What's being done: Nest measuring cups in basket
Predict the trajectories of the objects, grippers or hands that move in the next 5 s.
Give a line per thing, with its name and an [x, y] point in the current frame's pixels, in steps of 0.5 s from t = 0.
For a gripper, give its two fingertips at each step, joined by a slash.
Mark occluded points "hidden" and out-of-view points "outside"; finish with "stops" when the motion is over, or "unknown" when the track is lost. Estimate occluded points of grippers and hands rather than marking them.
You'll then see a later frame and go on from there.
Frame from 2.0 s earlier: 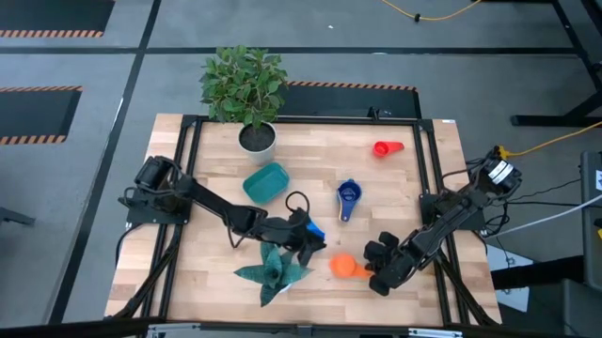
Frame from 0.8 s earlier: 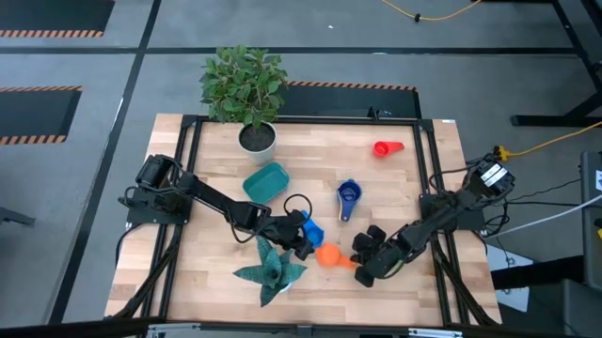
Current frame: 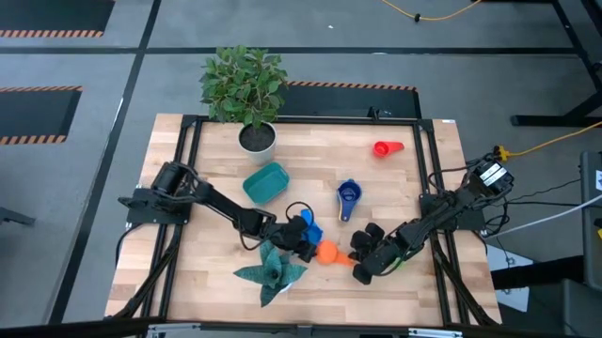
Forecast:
robot's left gripper: [312, 252]/[317, 254] [317, 253]/[321, 255] [322, 251]/[326, 254] [322, 248]/[326, 251] [323, 245]/[327, 247] [321, 254]/[325, 256] stops
robot's right gripper: [349, 256]/[349, 256] [349, 256]/[349, 256] [351, 259]/[351, 259] [350, 260]/[350, 260] [348, 261]/[348, 261] [350, 264]/[350, 263] [355, 272]/[355, 272] [361, 281]/[360, 277] stops

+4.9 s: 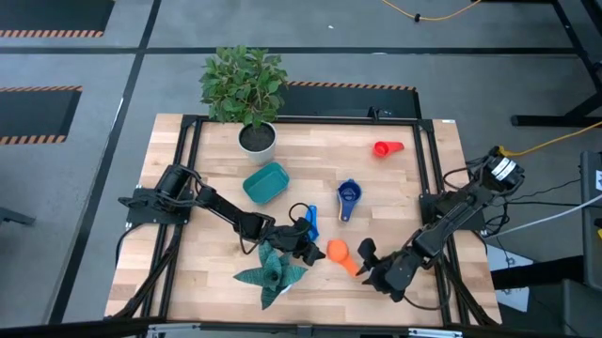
orange measuring cup: [341, 255] [341, 255] [341, 255] [341, 255] [339, 253] [338, 252] [340, 259] [342, 267] [352, 251] [366, 223] [371, 196]
robot's left gripper: [322, 254]/[326, 257] [322, 254]/[326, 257] [322, 254]/[326, 257] [322, 254]/[326, 257] [322, 254]/[326, 257] [322, 254]/[326, 257] [322, 254]/[326, 257] [322, 254]/[326, 257] [322, 254]/[326, 257] [327, 254]/[330, 257] [346, 232]/[348, 239]
robot's right gripper: [363, 283]/[357, 275] [361, 279]/[355, 272] [359, 276]/[354, 269] [357, 272]/[352, 266] [356, 270]/[354, 267] [353, 268]/[352, 267] [352, 283]/[351, 282] [357, 282]/[357, 282] [363, 271]/[363, 270] [384, 241]/[384, 240] [386, 217]/[386, 216]

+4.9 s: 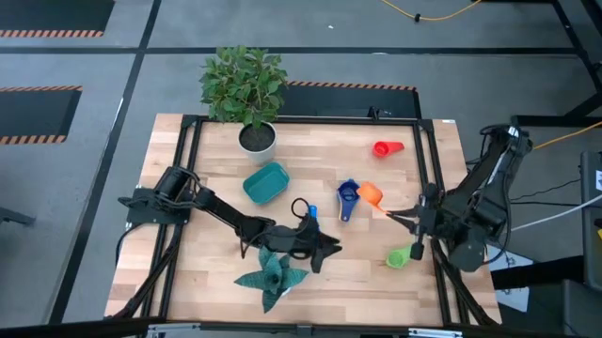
orange measuring cup: [372, 196] [369, 198] [366, 199] [363, 203] [363, 204] [363, 204] [363, 202] [364, 200] [377, 194] [378, 184] [366, 184]
robot's left gripper: [341, 240]/[343, 246] [350, 207]/[354, 215] [344, 196]/[350, 202] [348, 193]/[353, 199] [349, 192]/[353, 198] [351, 195]/[351, 195] [350, 193]/[350, 193] [351, 194]/[351, 194] [367, 186]/[367, 186] [372, 161]/[372, 162] [359, 171]/[359, 172]
robot's right gripper: [388, 214]/[388, 213] [383, 220]/[383, 219] [384, 216]/[384, 216] [383, 219]/[383, 219] [382, 221]/[382, 220] [382, 221]/[382, 220] [382, 223]/[382, 221] [383, 246]/[382, 243] [407, 233]/[406, 230] [410, 211]/[409, 208] [405, 193]/[405, 190]

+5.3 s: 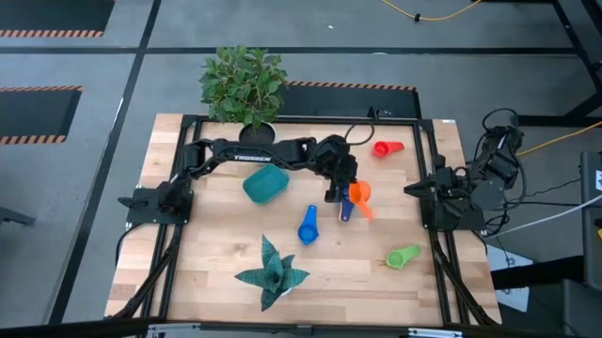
robot's left gripper: [357, 182]/[357, 183] [350, 182]/[350, 182] [348, 181]/[348, 182] [349, 181]/[348, 182] [349, 181]/[348, 182] [348, 179]/[348, 180] [349, 179]/[349, 180] [350, 179]/[349, 180] [350, 180]/[350, 183] [353, 180]/[353, 183] [335, 207]/[335, 207]
robot's right gripper: [405, 192]/[405, 189] [398, 194]/[398, 191] [389, 191]/[390, 189] [368, 202]/[368, 200] [358, 190]/[358, 188] [356, 191]/[356, 189] [360, 191]/[360, 189] [364, 182]/[364, 180] [362, 183]/[363, 181] [369, 187]/[369, 185] [369, 194]/[369, 192]

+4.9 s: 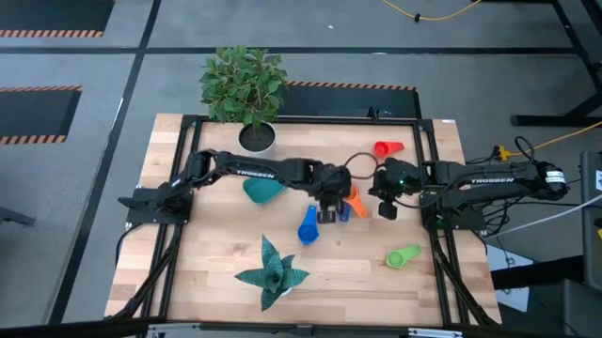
bright blue measuring cup: [309, 227] [309, 227] [309, 227] [309, 227] [309, 227] [309, 227] [309, 228] [313, 229] [328, 231] [335, 232] [336, 233]
robot's left gripper: [337, 202]/[337, 202] [332, 219]/[332, 219] [340, 214]/[340, 215] [341, 214]/[341, 214] [334, 208]/[334, 208] [305, 220]/[310, 226] [299, 228]/[306, 234] [300, 229]/[306, 234] [302, 231]/[309, 236] [325, 230]/[332, 233] [326, 233]/[333, 236]
robot's right gripper: [369, 194]/[369, 192] [368, 198]/[368, 196] [359, 209]/[360, 208] [352, 214]/[352, 212] [361, 211]/[360, 209] [364, 205]/[364, 203] stops

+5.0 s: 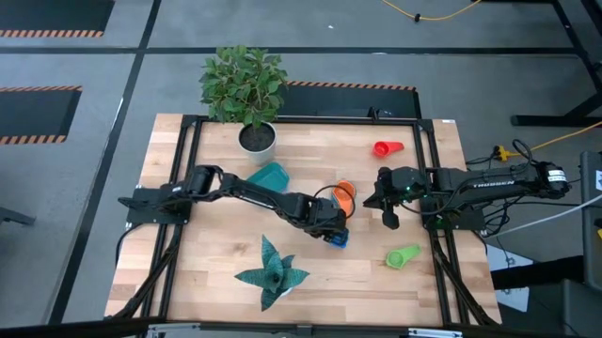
bright blue measuring cup: [336, 233] [345, 234] [345, 235] [345, 235] [345, 236] [345, 236] [344, 236] [340, 242] [345, 234] [355, 215] [357, 196]
robot's left gripper: [326, 233]/[333, 236] [330, 236]/[337, 238] [337, 238]/[344, 241] [338, 236]/[345, 238] [338, 236]/[345, 238] [333, 234]/[340, 237] [331, 234]/[337, 237] [330, 238]/[330, 238] [340, 244]/[340, 244] [362, 208]/[361, 209] [358, 181]/[358, 182]
robot's right gripper: [364, 206]/[364, 203] [364, 206]/[364, 204] [367, 216]/[367, 214] [361, 227]/[360, 225] [357, 234]/[357, 232] [357, 237]/[356, 235] [356, 238]/[356, 236] [361, 239]/[360, 237] [373, 231]/[372, 229] [372, 204]/[372, 202] [371, 193]/[371, 191]

